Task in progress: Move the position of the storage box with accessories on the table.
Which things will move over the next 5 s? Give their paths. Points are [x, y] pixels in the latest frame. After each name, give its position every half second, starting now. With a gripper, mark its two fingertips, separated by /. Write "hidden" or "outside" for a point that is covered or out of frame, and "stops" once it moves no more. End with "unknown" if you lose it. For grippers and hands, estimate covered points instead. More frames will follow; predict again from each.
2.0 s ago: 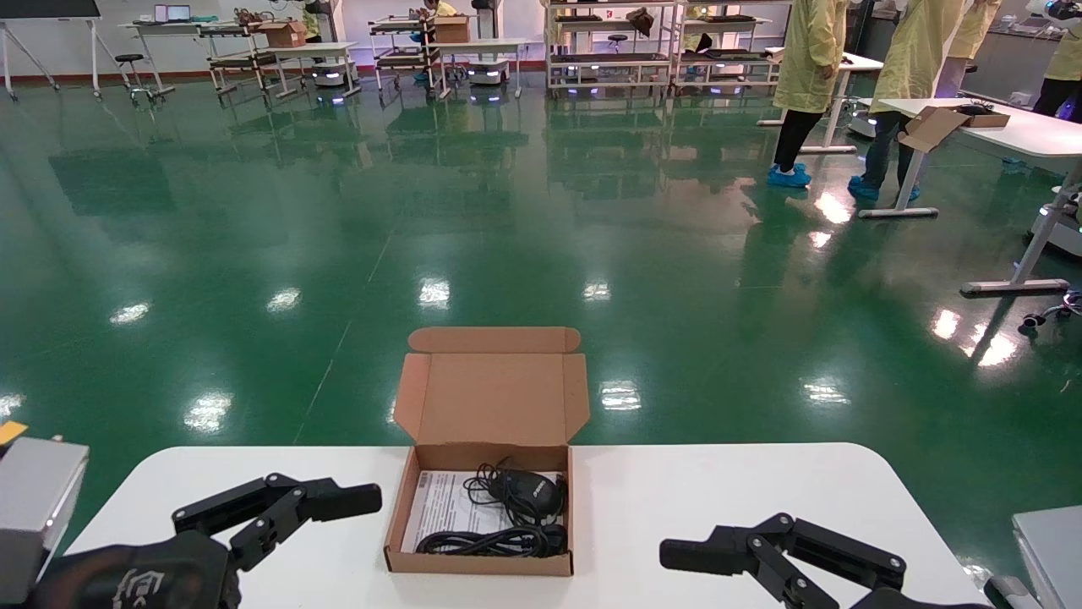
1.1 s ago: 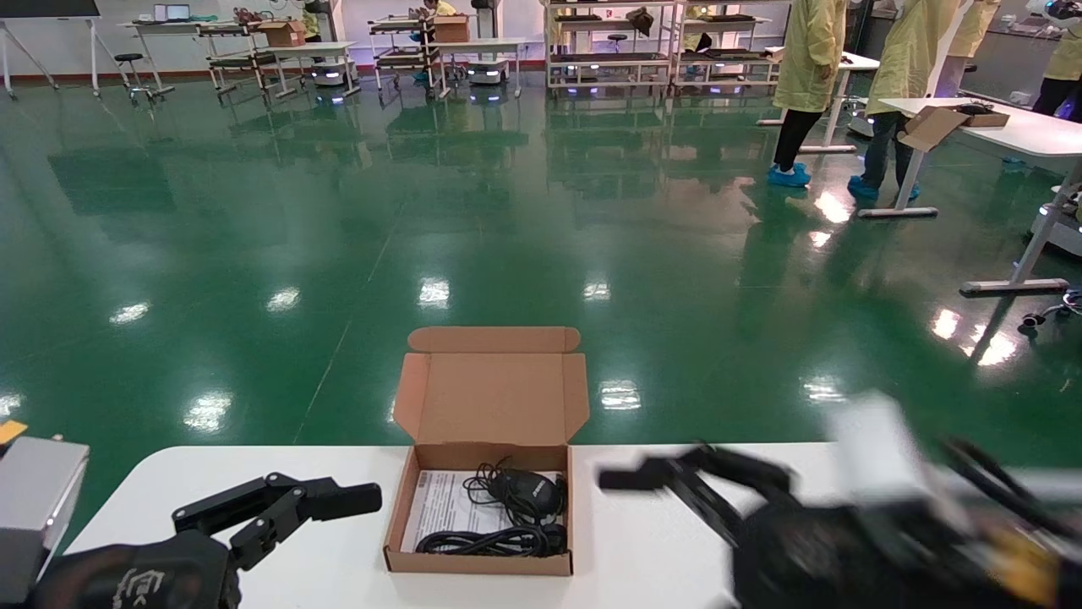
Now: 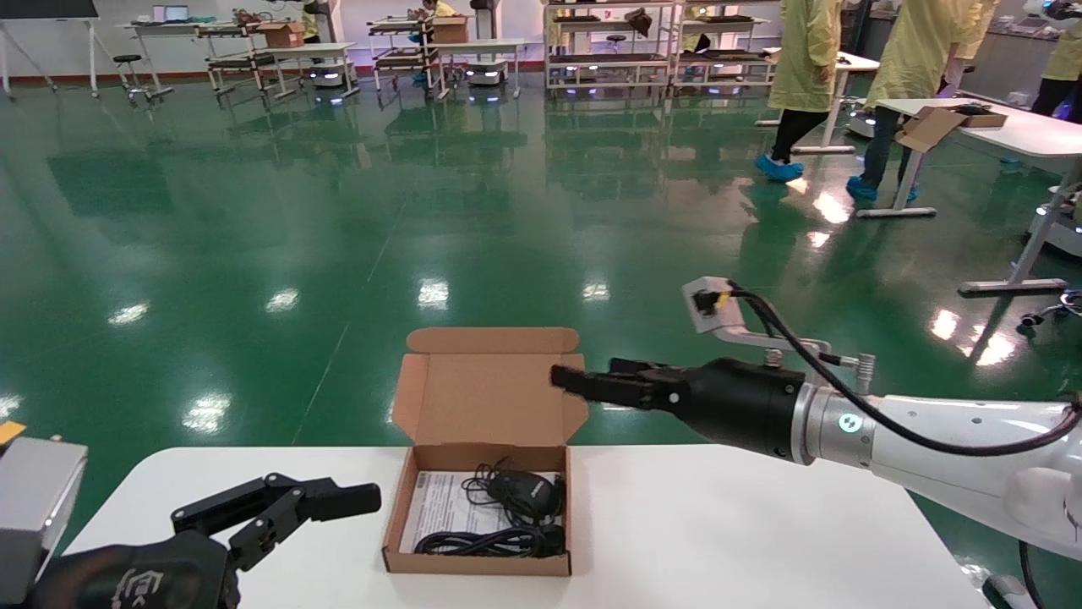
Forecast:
open cardboard box with accessories: [487, 453] [487, 453] [487, 453] [487, 453] [487, 453] [487, 453] [487, 453] [480, 457] [465, 469] [537, 394] [630, 298]
robot's right gripper: [562, 392]/[607, 381] [564, 402]/[613, 403] [550, 456]/[603, 449] [544, 495]/[598, 487] [556, 508]/[610, 502] [559, 514]/[610, 509] [561, 527]/[599, 524] [562, 537]/[578, 535] [573, 529]/[577, 529] [606, 454]/[609, 454] [719, 351]/[722, 351]

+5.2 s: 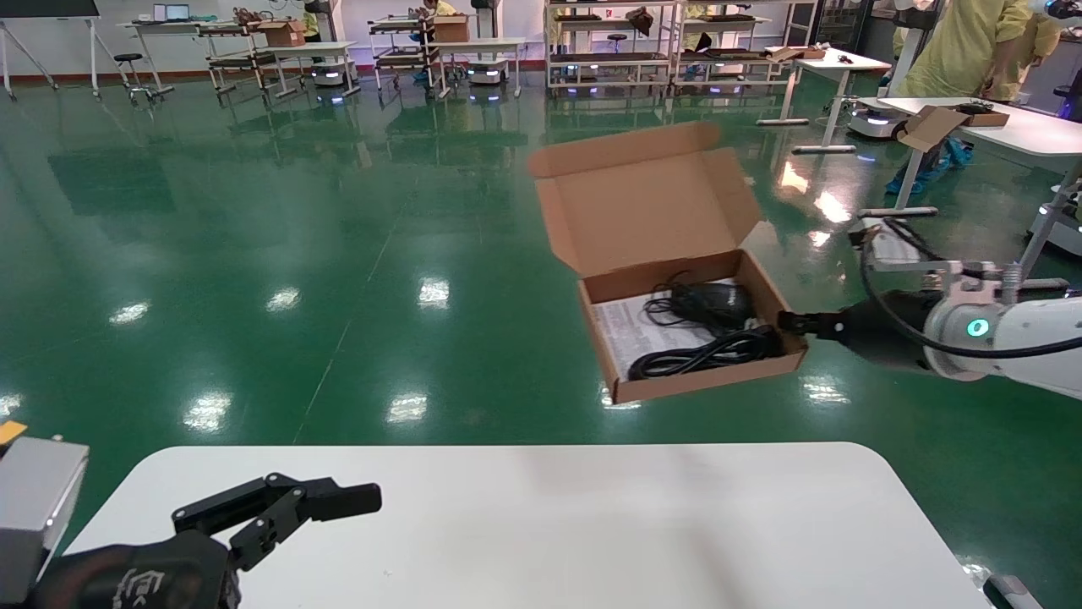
open cardboard box with accessories: [668, 259] [745, 277] [802, 336] [816, 408] [817, 441] [825, 447] [833, 453] stops
robot's right gripper: [763, 332]/[766, 332] [851, 340]/[854, 340] [922, 397]/[926, 398] [937, 465]/[941, 465] [945, 511]/[949, 512] [954, 517]/[958, 517] [946, 504]/[956, 505] [920, 458]/[951, 459] [864, 373]/[912, 384] [830, 333]/[874, 355] [778, 339]/[818, 351]

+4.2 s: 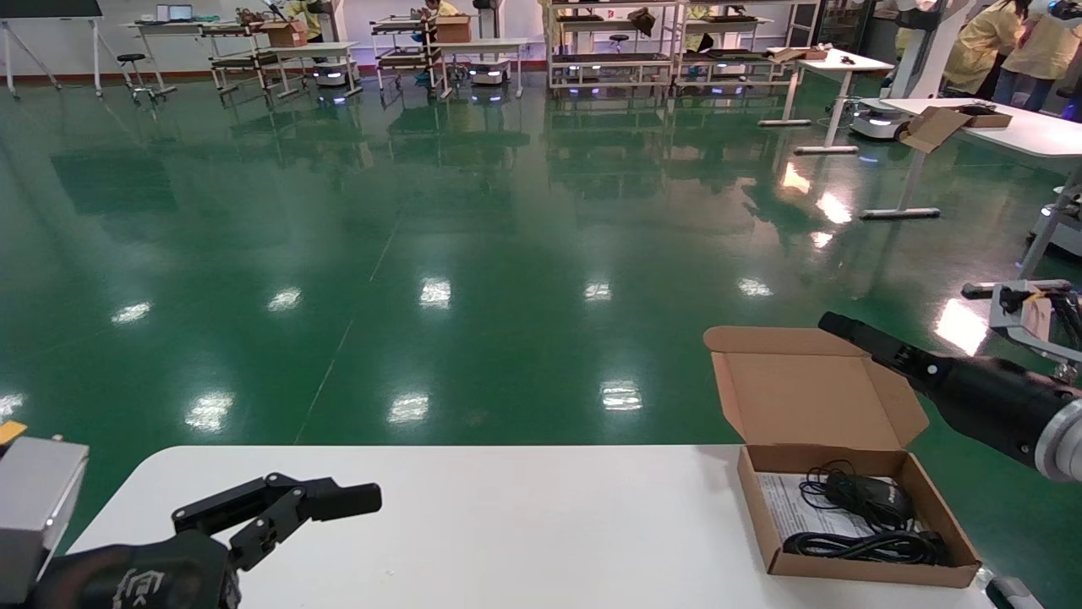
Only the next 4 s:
robot's right gripper: [842, 343]/[888, 362] [816, 336]/[860, 355] [754, 345]/[793, 350] [709, 390]/[742, 367] [681, 533]/[701, 446] outside outside outside outside/[680, 607]

